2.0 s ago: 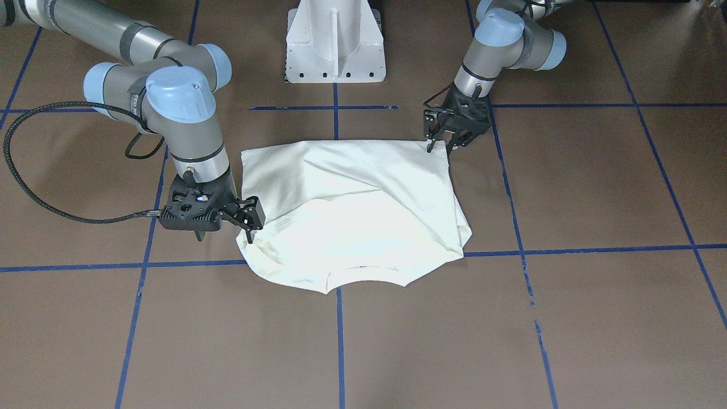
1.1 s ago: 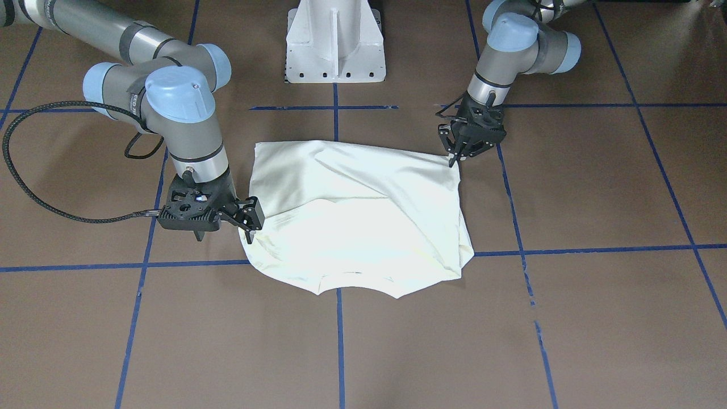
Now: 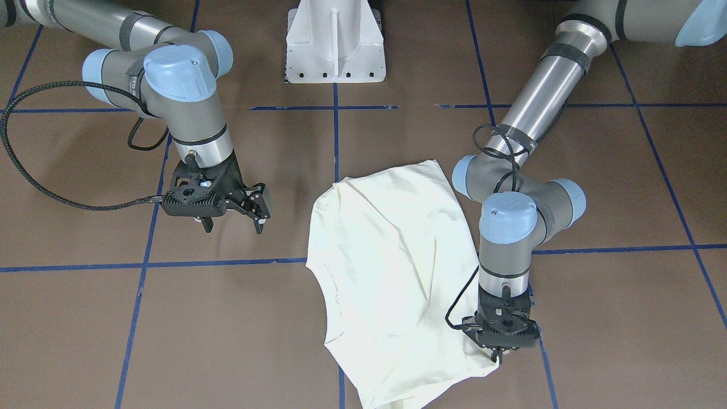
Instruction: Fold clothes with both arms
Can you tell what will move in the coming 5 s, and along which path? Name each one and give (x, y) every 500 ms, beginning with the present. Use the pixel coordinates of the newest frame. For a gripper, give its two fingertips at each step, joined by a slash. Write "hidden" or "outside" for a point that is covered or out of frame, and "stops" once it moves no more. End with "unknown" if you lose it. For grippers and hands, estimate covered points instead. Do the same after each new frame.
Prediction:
white shirt: (396, 286) (400, 287) (404, 289) (404, 289) (400, 287) (394, 284) (386, 279) (346, 243) stops
robot's left gripper: (497, 357)/(495, 357) (521, 368)/(488, 364) (550, 337)/(501, 326) (549, 331)/(500, 320) (549, 330)/(500, 319) (547, 329)/(499, 318) (543, 328)/(495, 317) (537, 326)/(489, 314) (527, 302)/(480, 288) (531, 258)/(484, 243) (537, 251)/(491, 238)
robot's right gripper: (259, 231)/(213, 230) (287, 218)/(244, 215) (328, 214)/(296, 207) (330, 219)/(308, 214) (326, 218)/(309, 214) (319, 215)/(318, 215) (300, 204)/(299, 204) (271, 163)/(271, 163) (279, 156)/(264, 156) (314, 153)/(276, 163) (320, 156)/(287, 171)

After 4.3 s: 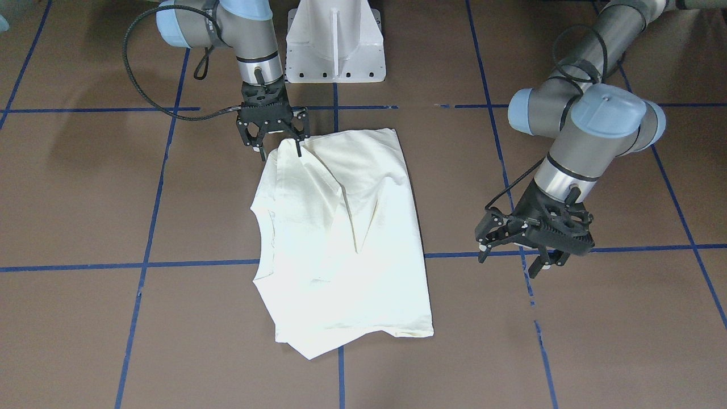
robot's left gripper: (528, 276)/(481, 262) (534, 252)/(488, 238) (538, 252)/(492, 238) stops
robot's right gripper: (298, 156)/(268, 160) (319, 151)/(282, 165) (321, 162)/(295, 175) (319, 164)/(305, 171) (317, 163)/(306, 169) (309, 167)/(309, 167) (301, 161)/(301, 161) (263, 158)/(263, 158) (269, 156)/(263, 158) (301, 153)/(269, 166) (310, 185)/(278, 199)

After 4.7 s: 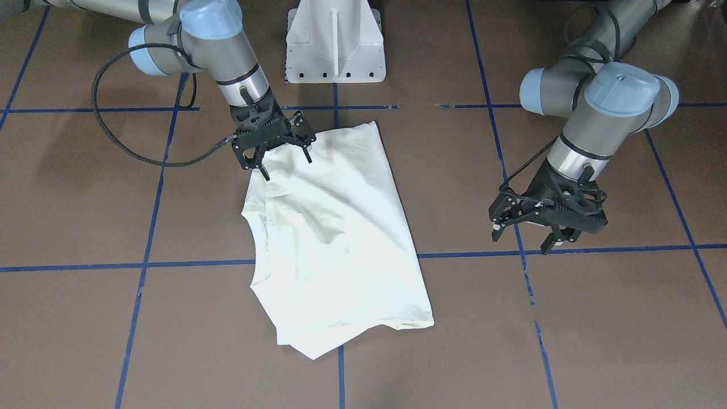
robot's right gripper: (309, 162)/(270, 178) (305, 196)/(282, 206) (298, 206)/(280, 212) (294, 209)/(277, 216) (293, 212)/(282, 216) (291, 213)/(290, 213) (286, 217)/(286, 217) (273, 210)/(272, 210) (291, 202)/(267, 208) (316, 216)/(276, 226) (309, 227)/(276, 237)

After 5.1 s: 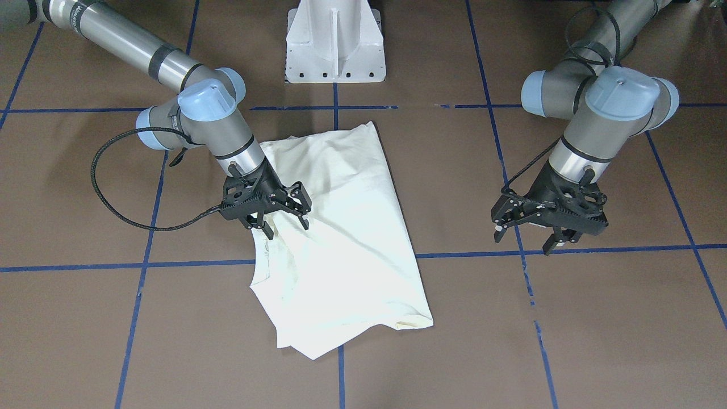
robot's left gripper: (542, 252)/(497, 240) (542, 252)/(497, 240) (542, 252)/(497, 240) (542, 252)/(497, 240) (542, 252)/(497, 240) (535, 247)/(490, 235) (473, 199)/(434, 190) (411, 152)/(380, 149) (381, 133)/(357, 131) (377, 131)/(354, 129) (373, 134)/(351, 132)
robot's right gripper: (307, 228)/(274, 237) (303, 231)/(276, 237) (299, 233)/(287, 236) (285, 239)/(284, 240) (269, 247)/(267, 248) (289, 215)/(261, 220) (262, 186)/(225, 193) (237, 174)/(204, 179) stops

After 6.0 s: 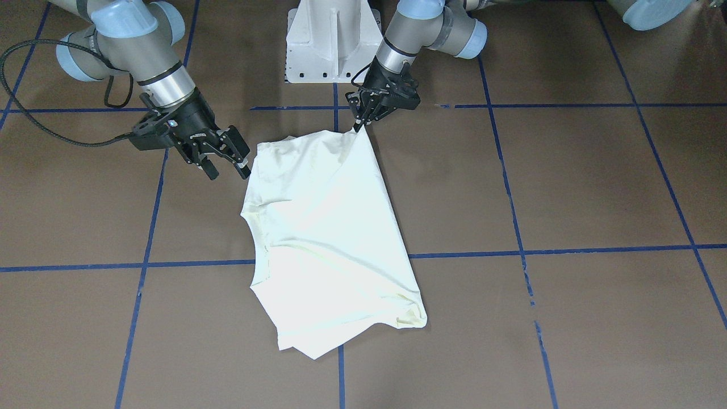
white shirt: (329, 240) (329, 240) (329, 240) (329, 240) (329, 240) (329, 240) (329, 229) (328, 193) (326, 158) (326, 131) (334, 138)
robot's left gripper: (357, 131)/(356, 131) (355, 130)/(355, 130) (355, 130)/(355, 130) (355, 130)/(355, 130) (356, 130)/(355, 130) (356, 130)/(355, 130) (356, 130)/(355, 130) (355, 128)/(354, 128) (353, 89)/(352, 89) (372, 27)/(371, 27) (376, 58)/(375, 58)
robot's right gripper: (247, 177)/(217, 178) (279, 171)/(249, 168) (277, 166)/(249, 161) (269, 166)/(243, 160) (271, 163)/(246, 158) (271, 162)/(248, 158) (268, 161)/(258, 159) (266, 159)/(265, 158) (263, 120)/(262, 120) (254, 50)/(253, 50) (281, 83)/(280, 83)

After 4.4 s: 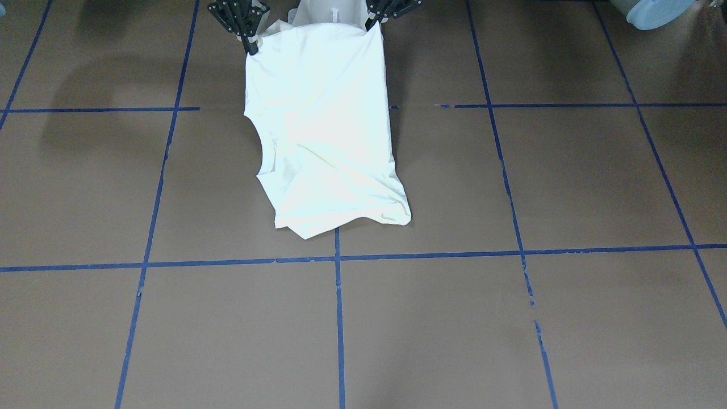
white shirt: (325, 130) (333, 137) (336, 150) (337, 164) (338, 176) (337, 182) stops
robot's left gripper: (369, 32)/(368, 32) (375, 49)/(374, 49) (379, 91)/(378, 91) (384, 137)/(383, 137) (387, 161)/(386, 161) (388, 168)/(387, 168) (399, 172)/(372, 169) (411, 171)/(371, 165) stops
robot's right gripper: (254, 56)/(253, 56) (276, 72)/(275, 72) (287, 128)/(286, 128) (283, 168)/(282, 168) (287, 193)/(286, 193) (283, 206)/(282, 206) (293, 207)/(272, 202) (315, 183)/(274, 179) (319, 179)/(280, 178) (309, 196)/(269, 195) (301, 237)/(259, 233)

